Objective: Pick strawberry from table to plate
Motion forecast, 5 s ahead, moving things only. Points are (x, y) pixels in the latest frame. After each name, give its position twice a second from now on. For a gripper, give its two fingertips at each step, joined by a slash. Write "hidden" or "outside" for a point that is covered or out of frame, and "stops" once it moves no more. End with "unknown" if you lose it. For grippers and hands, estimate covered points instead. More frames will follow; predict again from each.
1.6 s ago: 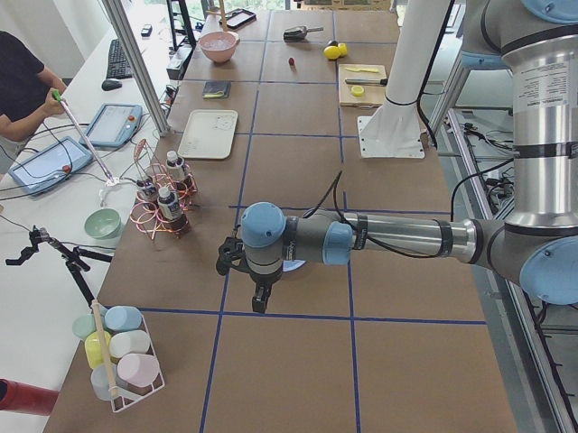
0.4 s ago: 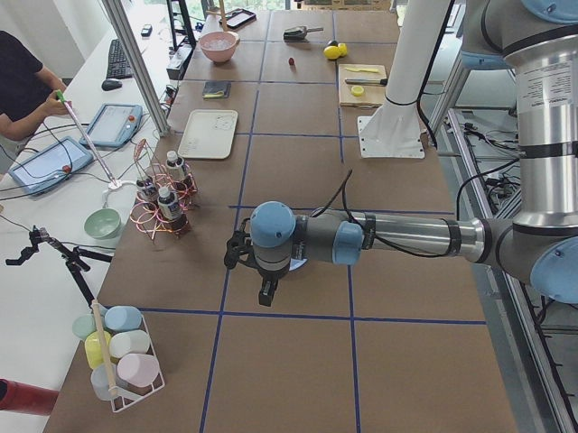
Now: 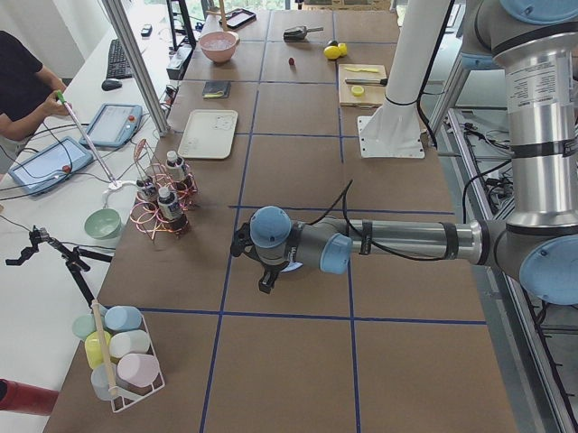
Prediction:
blue plate: (282, 245) (282, 245) (282, 245) (282, 245) (282, 239) (287, 198) (291, 158) (296, 132) stops
robot's left gripper: (270, 285)/(284, 258) (270, 282)/(282, 257) (272, 277)/(280, 255) (274, 280)/(280, 262) (276, 274)/(279, 267) (274, 244)/(274, 243) (280, 184)/(280, 183) (300, 148)/(300, 147) (302, 146)/(302, 145) (301, 147)/(301, 146) (300, 150)/(299, 147)

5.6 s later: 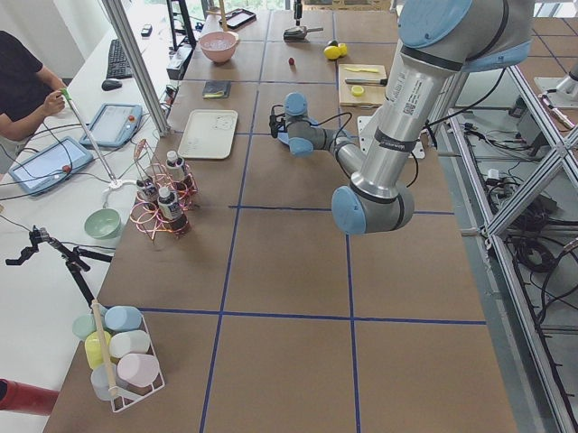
red strawberry: (291, 61) (291, 61) (291, 61) (291, 61) (291, 61) (291, 61) (293, 72) (295, 87) (297, 117) (298, 125) (298, 132)
robot's left gripper: (298, 148)/(297, 134) (298, 146)/(297, 132) (298, 146)/(297, 132) (298, 147)/(297, 132) (298, 147)/(297, 132) (298, 147)/(296, 132) (294, 147)/(292, 131) (273, 161)/(272, 143) (262, 182)/(264, 162) (253, 210)/(259, 186) (251, 220)/(259, 197)
robot's right gripper: (298, 28)/(296, 22) (298, 51)/(297, 43) (292, 63)/(291, 55) (289, 66)/(289, 59) (291, 67)/(291, 60) (291, 67)/(291, 63) (292, 67)/(291, 65) (296, 93)/(297, 91) (296, 121)/(297, 118) (293, 132)/(294, 128) (296, 135)/(297, 132)

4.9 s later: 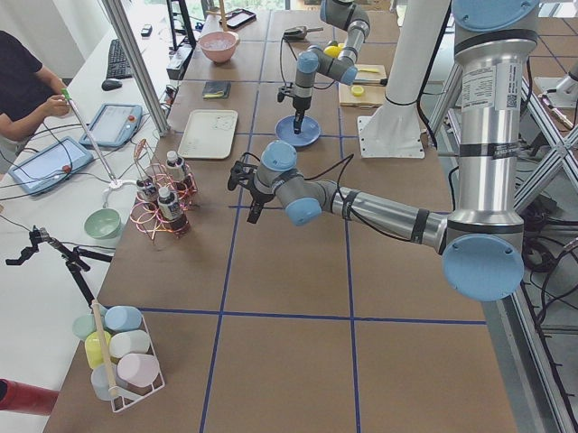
robot's left gripper: (251, 219)/(259, 196) (251, 220)/(259, 197) (251, 221)/(259, 198) (250, 251)/(263, 229) (239, 296)/(256, 270) (237, 300)/(252, 270) (251, 299)/(262, 268) (251, 307)/(261, 275) (246, 311)/(257, 279) (264, 321)/(273, 288) (267, 323)/(276, 291)
robot's right gripper: (295, 135)/(297, 131) (296, 136)/(298, 132) (294, 134)/(299, 123) (298, 104)/(302, 94) (295, 60)/(296, 51) (293, 25)/(292, 17) (300, 16)/(297, 10) stops

